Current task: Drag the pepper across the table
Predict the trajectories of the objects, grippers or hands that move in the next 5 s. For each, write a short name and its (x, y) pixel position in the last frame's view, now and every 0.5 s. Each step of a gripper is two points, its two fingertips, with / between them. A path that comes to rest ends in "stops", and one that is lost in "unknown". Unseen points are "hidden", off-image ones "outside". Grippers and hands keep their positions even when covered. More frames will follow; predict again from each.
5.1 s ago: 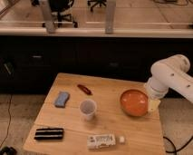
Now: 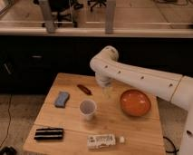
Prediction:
robot's right gripper: (107, 99)/(97, 82) (105, 98)/(94, 82) (103, 96)/(92, 81) (102, 95)/(91, 80) (101, 93)/(90, 79) (100, 92)/(88, 78) (98, 92)/(86, 79) (96, 91)/(84, 79) (94, 91)/(82, 79) (92, 92)/(80, 80) (91, 93)/(78, 82)

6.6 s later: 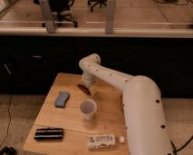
robot's right gripper: (91, 96)/(82, 87) (92, 97)/(81, 87) (94, 97)/(86, 88) (90, 95)/(87, 91) (94, 93)/(93, 92) (96, 93)/(94, 91) (96, 99)/(89, 90) (94, 101)/(84, 88) (93, 99)/(84, 84) (89, 98)/(82, 83) (86, 98)/(81, 83)

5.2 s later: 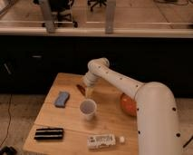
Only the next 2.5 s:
red chili pepper: (83, 91) (82, 91) (77, 92) (78, 91) (81, 90) (85, 88)
robot's right gripper: (85, 99)/(81, 83) (83, 99)/(81, 85) (82, 95)/(81, 90) (83, 92)/(83, 91) (86, 91)/(86, 90) (90, 90)/(90, 89)

